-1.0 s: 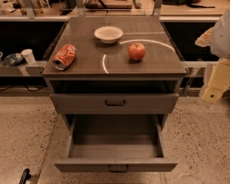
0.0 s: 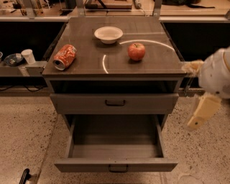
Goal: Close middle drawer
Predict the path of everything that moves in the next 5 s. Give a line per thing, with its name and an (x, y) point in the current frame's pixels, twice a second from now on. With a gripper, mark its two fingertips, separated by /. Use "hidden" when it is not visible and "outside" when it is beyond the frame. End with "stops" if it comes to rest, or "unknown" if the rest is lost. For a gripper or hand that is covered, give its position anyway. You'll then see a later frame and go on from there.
gray drawer with black handle: (116, 144) (116, 144) (116, 144) (116, 144) (116, 144) (116, 144) (116, 144) (116, 144) (116, 144) (116, 143) (116, 139)
robot gripper: (183, 68)/(189, 129) (170, 92)/(171, 148) (169, 96)/(170, 149) (161, 103)/(161, 151) (157, 119)/(158, 161) (154, 133)/(157, 172) (150, 151)/(152, 175) (147, 165)/(148, 173) (146, 169)/(147, 172) (144, 168)/(144, 171) (143, 163)/(143, 171)

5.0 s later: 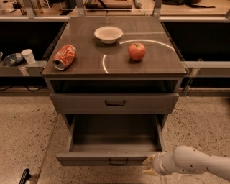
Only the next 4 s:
gray drawer with black handle: (116, 139) (116, 130) (116, 125) (116, 125) (116, 125) (116, 124) (116, 120) stops
robot gripper: (143, 163)/(143, 171) (148, 148)/(142, 177) (150, 142)/(141, 179) (147, 144)/(140, 176) (139, 147)/(137, 165) (137, 142)/(135, 162) (139, 133)/(136, 169) (138, 133)/(135, 169) (137, 132)/(135, 169)

